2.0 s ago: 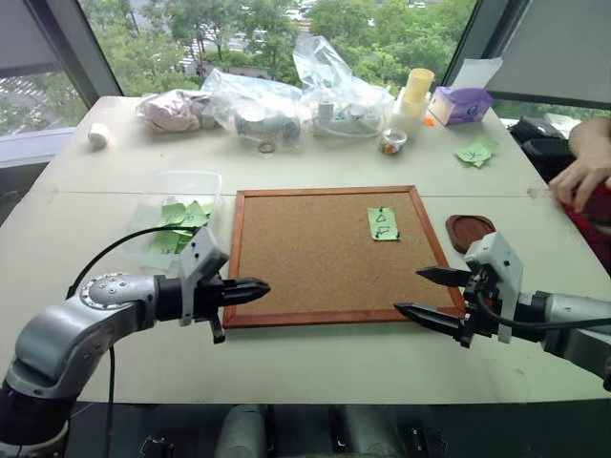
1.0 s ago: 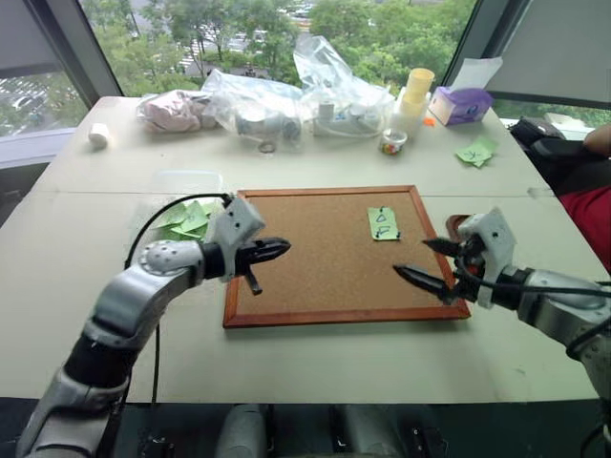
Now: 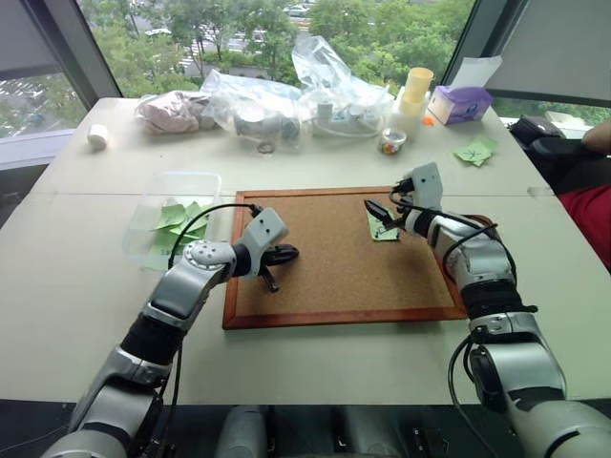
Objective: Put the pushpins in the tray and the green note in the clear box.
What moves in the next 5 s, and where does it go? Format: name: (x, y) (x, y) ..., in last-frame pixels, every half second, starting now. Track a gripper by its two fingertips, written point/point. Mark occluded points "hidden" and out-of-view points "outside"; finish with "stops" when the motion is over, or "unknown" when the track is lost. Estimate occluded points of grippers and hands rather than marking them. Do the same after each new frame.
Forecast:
teal pushpin: hidden (380, 209) hidden hidden hidden hidden hidden (459, 230) hidden hidden hidden
right gripper: (364, 200)/(394, 189) (376, 204)/(383, 203) (385, 184)/(389, 182) (440, 182)/(443, 180) (461, 209)/(473, 206) (453, 221)/(477, 215) (458, 221)/(487, 214) (471, 201)/(511, 196) (397, 227)/(432, 217) (391, 239)/(410, 233) (404, 231)/(408, 229)

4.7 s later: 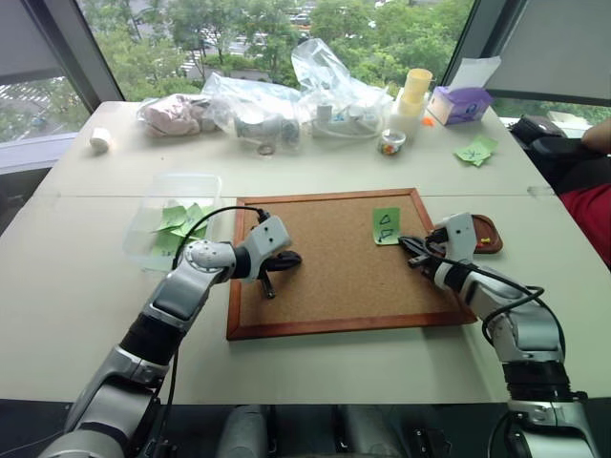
green note with drawn shapes: (387, 226) (387, 226) (387, 226) (387, 226) (387, 226) (387, 226) (387, 227) (397, 205) (395, 187) (382, 189) (371, 187)
blue pushpin: (402, 239) hidden hidden (467, 220) (466, 220) (466, 220) (466, 220) (466, 220) hidden hidden hidden
dark pushpin: (380, 239) (380, 239) (380, 239) (380, 239) (380, 239) (380, 239) (380, 239) (386, 218) (382, 202) (371, 208) hidden
left gripper: (302, 260)/(300, 258) (302, 260)/(300, 258) (302, 260)/(300, 258) (302, 260)/(300, 258) (302, 260)/(300, 258) (303, 260)/(301, 258) (303, 261)/(301, 258) (303, 261)/(301, 258) (316, 243)/(309, 236) (364, 196)/(352, 191) (386, 188)/(378, 184)
right gripper: (399, 239)/(403, 237) (407, 226)/(411, 224) (434, 219)/(438, 217) (461, 222)/(475, 219) (413, 227)/(444, 218) (362, 241)/(394, 229) (368, 243)/(382, 237) (382, 217)/(386, 215) (378, 201)/(381, 199) (367, 209)/(370, 206) (358, 210)/(361, 207)

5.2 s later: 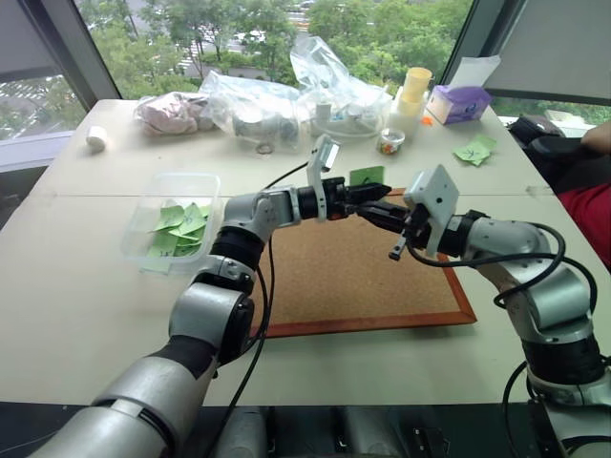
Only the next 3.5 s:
green note with drawn shapes: (368, 186) (362, 207) (357, 229) (346, 243) (340, 244) (299, 230) (204, 207) (178, 217)
left gripper: (391, 189)/(387, 186) (385, 209)/(381, 206) (378, 230)/(375, 227) (366, 244)/(363, 242) (358, 244)/(356, 242) (316, 232)/(314, 230) (217, 213)/(215, 210) (184, 208)/(178, 205)
right gripper: (355, 210)/(358, 207) (407, 208)/(410, 206) (459, 206)/(462, 204) (462, 217)/(466, 214) (463, 215)/(484, 210) (435, 211)/(465, 196) (342, 233)/(363, 200) (304, 241)/(321, 202)

